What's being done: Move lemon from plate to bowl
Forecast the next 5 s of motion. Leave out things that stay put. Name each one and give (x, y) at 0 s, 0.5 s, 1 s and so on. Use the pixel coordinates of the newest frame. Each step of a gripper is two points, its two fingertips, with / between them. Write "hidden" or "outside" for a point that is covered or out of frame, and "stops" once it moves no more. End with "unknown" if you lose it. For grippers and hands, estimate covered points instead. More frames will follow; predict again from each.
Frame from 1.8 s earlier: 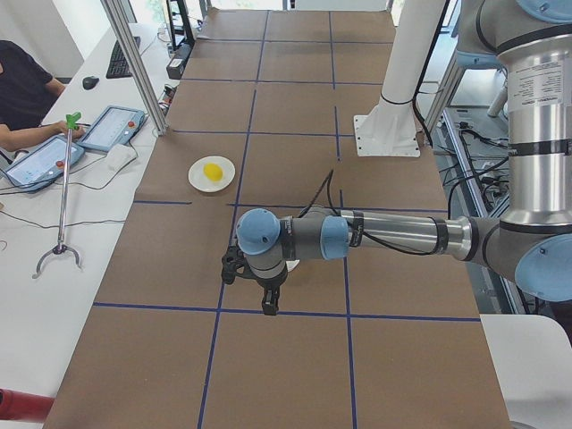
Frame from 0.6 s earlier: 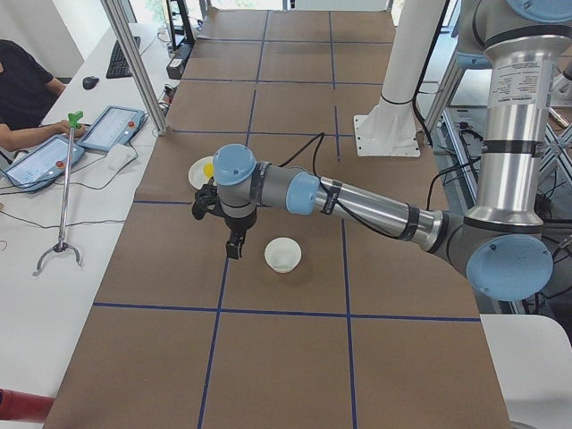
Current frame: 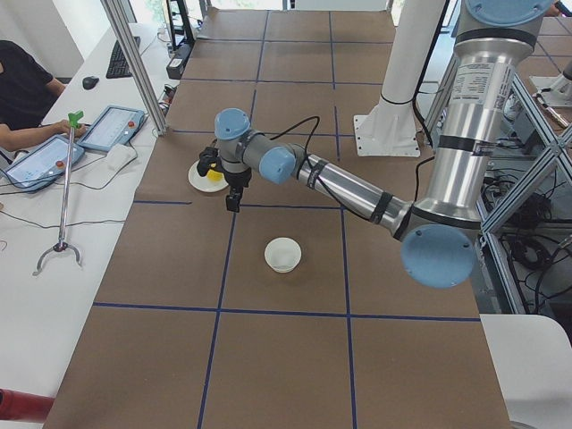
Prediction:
yellow lemon: (213, 172) (213, 172) (213, 172) (213, 172) (213, 172) (213, 172) (212, 170) (210, 168) (211, 168) (235, 182) (257, 206)
robot's left gripper: (236, 210)/(245, 187) (232, 182)/(238, 164) (214, 178)/(220, 160) (208, 177)/(215, 161) (209, 181)/(216, 164) (211, 182)/(218, 165) (212, 182)/(218, 166) (212, 180)/(217, 167) (209, 174)/(213, 163) (232, 187)/(236, 174) (262, 216)/(264, 201)

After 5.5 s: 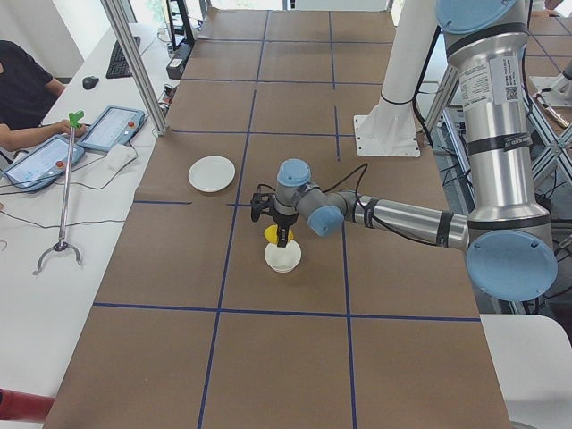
yellow lemon: (278, 235) (282, 246) (284, 254) (284, 255) (284, 256) (284, 256) hidden hidden hidden hidden hidden
robot's left gripper: (279, 246)/(280, 230) (283, 258)/(284, 242) (283, 259)/(284, 236) (278, 251)/(283, 227) (252, 256)/(262, 231) (250, 280)/(259, 251) (270, 305)/(275, 273) (273, 309)/(278, 276) stops

